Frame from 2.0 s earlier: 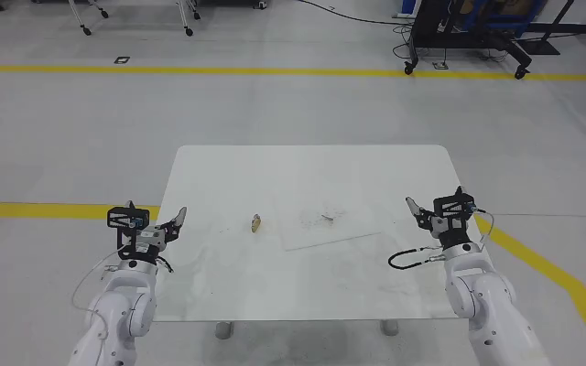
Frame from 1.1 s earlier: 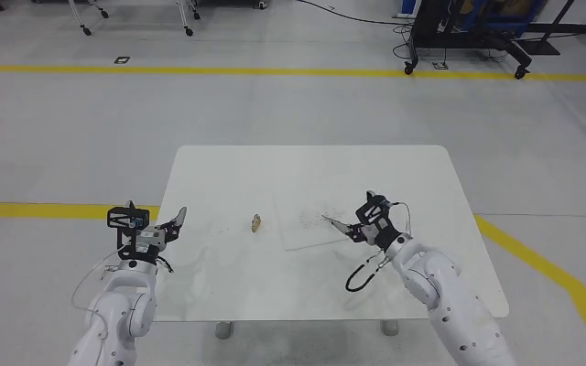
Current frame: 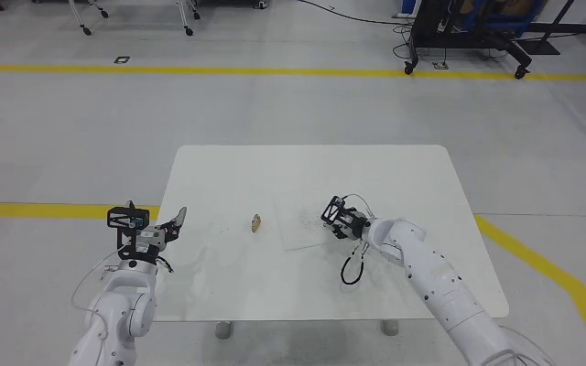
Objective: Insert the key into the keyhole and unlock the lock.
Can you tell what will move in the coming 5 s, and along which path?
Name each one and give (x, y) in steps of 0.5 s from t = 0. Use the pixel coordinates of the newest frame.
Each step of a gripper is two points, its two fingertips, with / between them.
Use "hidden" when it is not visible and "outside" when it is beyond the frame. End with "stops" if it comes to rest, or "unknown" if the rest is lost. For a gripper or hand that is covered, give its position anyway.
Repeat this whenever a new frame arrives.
small silver key: hidden hidden hidden (330, 198) (320, 204) (313, 205) (296, 216) (283, 230) (281, 230) (279, 228) (275, 217)
robot's left gripper: (132, 203)/(191, 210) (132, 203)/(191, 210) (132, 203)/(191, 210) (133, 203)/(191, 210) (221, 195)/(242, 202) (249, 208)/(247, 203) (270, 213)/(269, 214) (277, 218)/(278, 223) (279, 220)/(281, 223) (280, 222)/(280, 222) (272, 206)/(272, 206)
robot's right gripper: (324, 227)/(336, 207) (329, 215)/(329, 214) (330, 204)/(330, 204) (331, 198)/(331, 198) (318, 209)/(318, 208) (315, 211)/(315, 211) (295, 216)/(295, 216) (285, 226)/(285, 226) (281, 227)/(281, 227) (281, 227)/(281, 227) (294, 227)/(281, 224)

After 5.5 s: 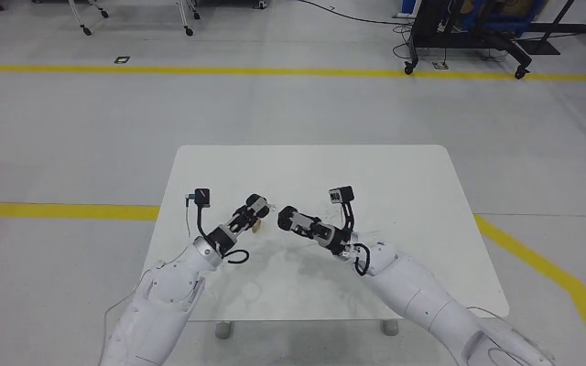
small silver key: (271, 207) (275, 211) (277, 213) (277, 210) (332, 184) stops
robot's left gripper: (266, 198)/(266, 198) (272, 202)/(272, 202) (274, 204)/(274, 204) (269, 201)/(271, 201) (237, 203)/(259, 214) (238, 204)/(267, 237) (245, 205)/(272, 237) (252, 211)/(263, 223) (261, 217)/(262, 218) (257, 217)/(257, 218) (252, 215)/(262, 226)
robot's right gripper: (296, 215)/(281, 214) (281, 211)/(277, 211) (279, 209)/(279, 209) (284, 208)/(283, 208) (337, 183)/(337, 183) stops

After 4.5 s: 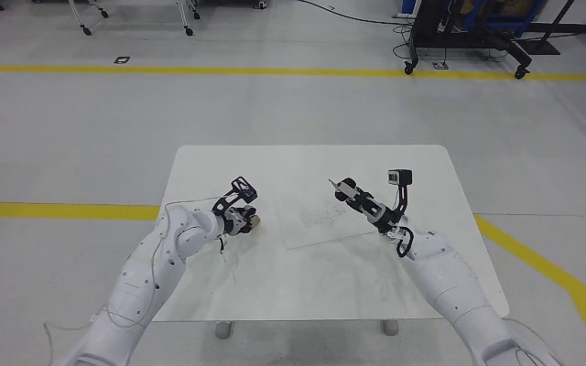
small silver key: (333, 183) (333, 183) (333, 183) (333, 183) (324, 183) (306, 184) (299, 184) (295, 181) (294, 185) (293, 192) (290, 202)
brass padlock: (255, 221) (255, 222) (255, 210) (255, 198) (258, 184) (262, 177) (264, 184) (265, 183) (269, 191) (274, 199) (276, 201)
robot's left gripper: (257, 217)/(257, 218) (252, 215)/(262, 226) (255, 221)/(255, 222) (256, 179)/(256, 179) (255, 182)/(255, 182) (264, 165)/(264, 165) (265, 166)/(265, 165) (266, 172)/(266, 172) (273, 181)/(273, 180) (279, 198)/(279, 198) (283, 197)/(283, 196)
robot's right gripper: (339, 183)/(339, 183) (339, 183)/(339, 183) (339, 183)/(339, 183) (339, 183)/(339, 183) (326, 188)/(326, 188) (315, 182)/(315, 182) (302, 186)/(302, 186) (297, 185)/(297, 185) (301, 186)/(301, 186) (294, 191)/(294, 191) (291, 206)/(291, 206)

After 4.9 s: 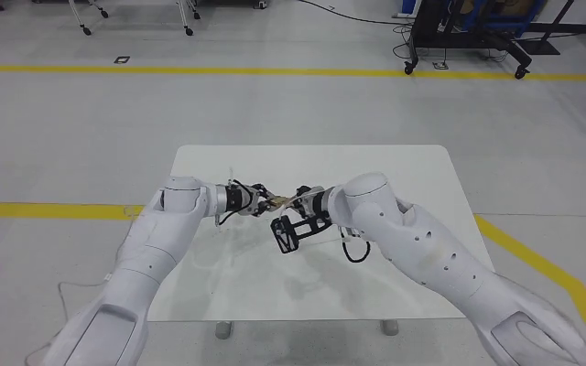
small silver key: (290, 202) (287, 200) (286, 199) (286, 199) hidden hidden hidden hidden hidden hidden (289, 189)
robot's right gripper: (292, 205)/(291, 205) (290, 203)/(290, 203) (289, 202)/(289, 202) (290, 203)/(289, 202) (288, 198)/(288, 197) (290, 198)/(290, 197) (289, 198)/(289, 198) (286, 198)/(286, 198) (289, 203)/(283, 184) (285, 188)/(285, 187) (289, 182)/(289, 182)

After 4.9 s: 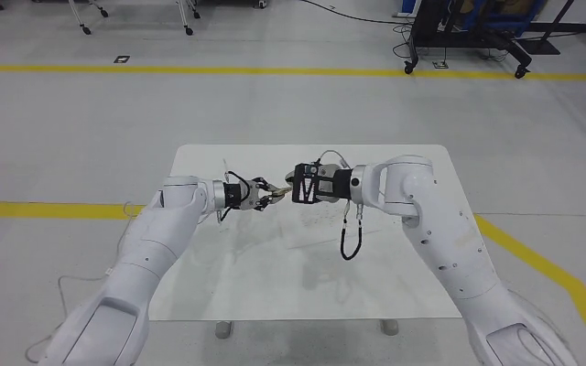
small silver key: (289, 189) (287, 187) (286, 187) (281, 180) (277, 175) (279, 179) hidden hidden hidden (287, 178) (302, 198)
brass padlock: (277, 192) (277, 189) (277, 188) (272, 178) (267, 170) (269, 173) (271, 176) (272, 177) (273, 176) (275, 175) (292, 197)
robot's left gripper: (285, 191)/(285, 191) (283, 181)/(282, 180) (286, 185)/(286, 185) (282, 179)/(282, 179) (271, 166)/(271, 165) (271, 168)/(271, 167) (273, 171)/(273, 171) (274, 172)/(274, 172) (273, 169)/(273, 169) (271, 167)/(271, 166) (288, 190)/(288, 189)
robot's right gripper: (287, 182)/(287, 182) (277, 201)/(277, 200) (285, 193)/(285, 193) (282, 191)/(282, 191) (285, 198)/(285, 171) (276, 206)/(296, 167) (277, 196)/(287, 175) (280, 185)/(280, 184) (284, 177)/(285, 177) (286, 177)/(296, 167) (346, 157)/(370, 145)

